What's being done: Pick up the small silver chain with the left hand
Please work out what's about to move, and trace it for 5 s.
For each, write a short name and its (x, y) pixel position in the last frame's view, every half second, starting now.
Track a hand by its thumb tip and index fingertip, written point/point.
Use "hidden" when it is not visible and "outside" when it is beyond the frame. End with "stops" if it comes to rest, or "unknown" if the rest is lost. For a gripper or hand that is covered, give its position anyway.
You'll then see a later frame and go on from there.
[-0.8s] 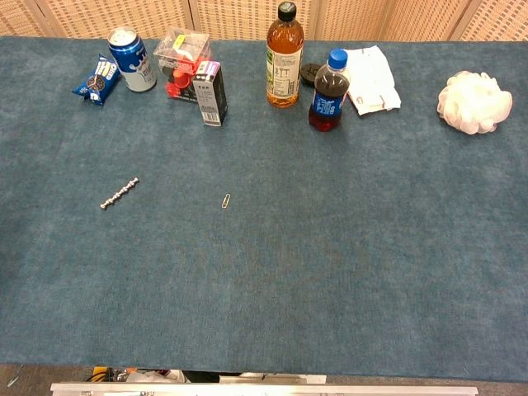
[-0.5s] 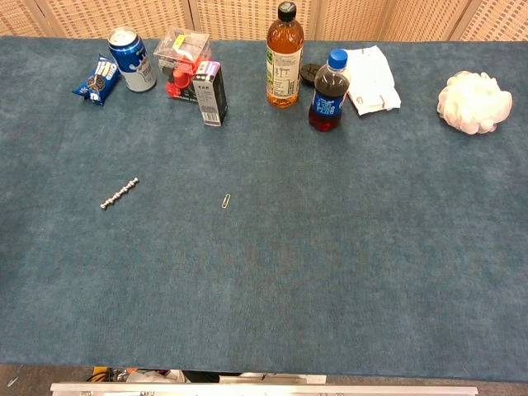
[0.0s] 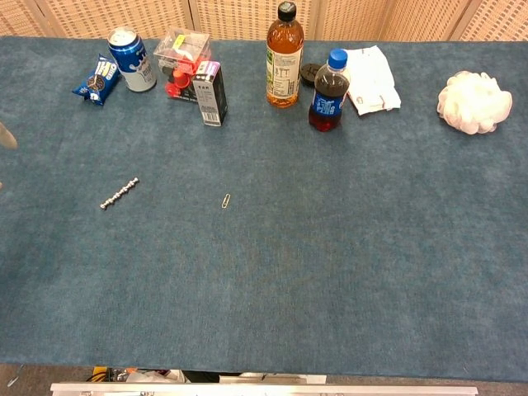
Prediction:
small silver chain: (120, 193) (120, 193) (120, 193) (120, 193) (119, 193) (117, 191) (111, 188) (110, 187) (106, 182) stops
left hand: (1, 185)/(15, 146) (76, 194)/(98, 164) (112, 189)/(130, 160) (109, 200)/(120, 192) (100, 206)/(112, 198) (90, 209)/(104, 200) (80, 201)/(95, 191) (81, 208)/(94, 199) (73, 189)/(86, 180) (95, 184)/(107, 172) (109, 187)/(120, 177)

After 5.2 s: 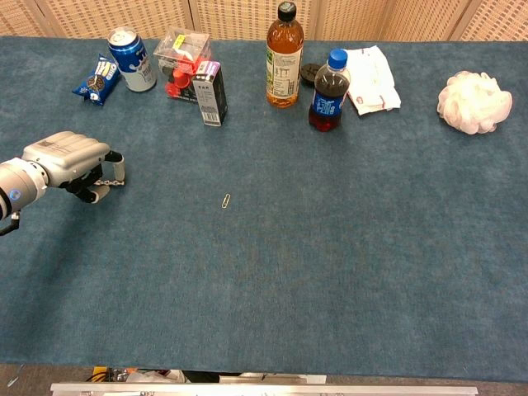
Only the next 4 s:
small silver chain: (101, 183) (98, 186) (98, 186) (98, 186) (98, 186) (98, 186) (100, 188) (104, 181) (148, 175)
left hand: (108, 188)/(120, 179) (107, 186)/(115, 179) (109, 191)/(111, 182) (112, 193)/(113, 183) (114, 193)/(114, 184) (113, 193)/(112, 184) (115, 192)/(111, 185) (118, 185)/(115, 177) (163, 186)/(159, 177)

